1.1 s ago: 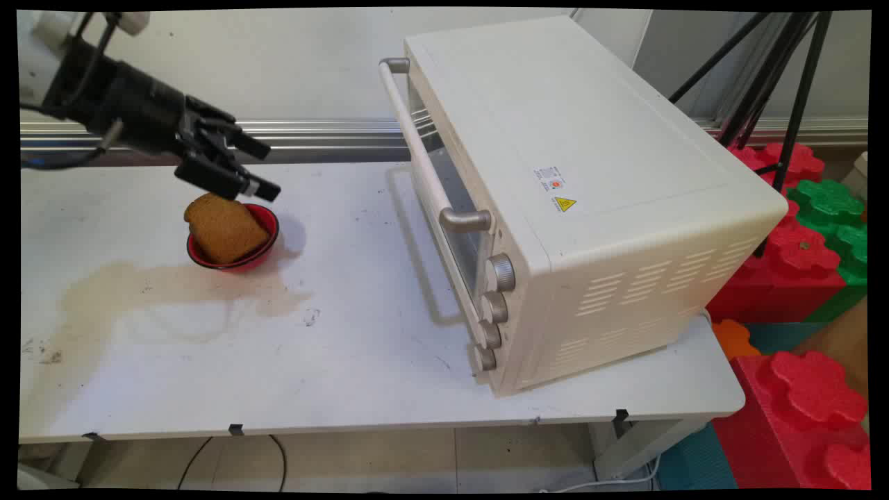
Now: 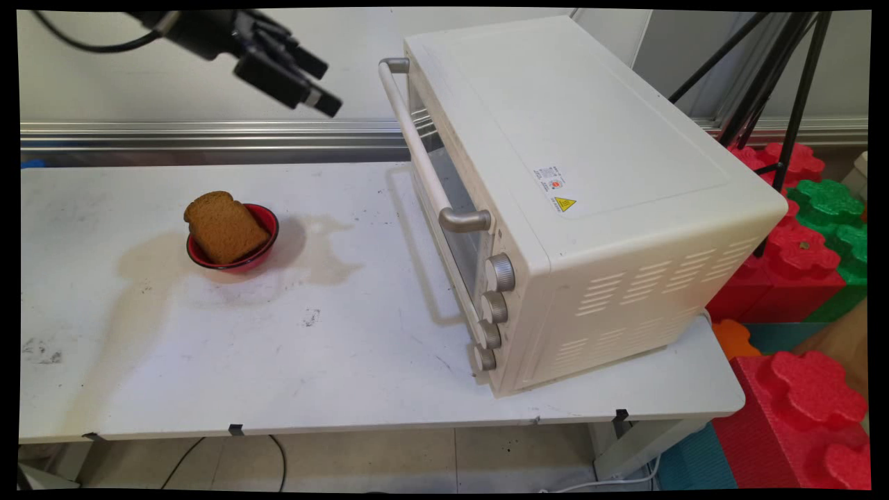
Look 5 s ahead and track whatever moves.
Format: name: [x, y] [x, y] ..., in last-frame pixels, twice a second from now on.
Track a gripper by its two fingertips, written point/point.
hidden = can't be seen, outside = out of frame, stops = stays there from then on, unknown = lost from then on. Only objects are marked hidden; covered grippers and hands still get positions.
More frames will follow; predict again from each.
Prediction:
glass oven door with handle: [442, 193] [442, 193] [442, 193] [442, 193] [442, 193] [441, 193] [434, 195] [421, 201] [399, 210] [384, 222] [374, 236]
black robot gripper: [338, 108]/[325, 71] [370, 103]/[360, 76] [403, 99]/[396, 81] [416, 103]/[404, 92] [431, 112]/[420, 104] [437, 129]/[426, 120] [426, 142]/[417, 134] [403, 157]/[393, 149] [361, 185]/[354, 174] [330, 209]/[325, 197] [305, 224]/[301, 212]

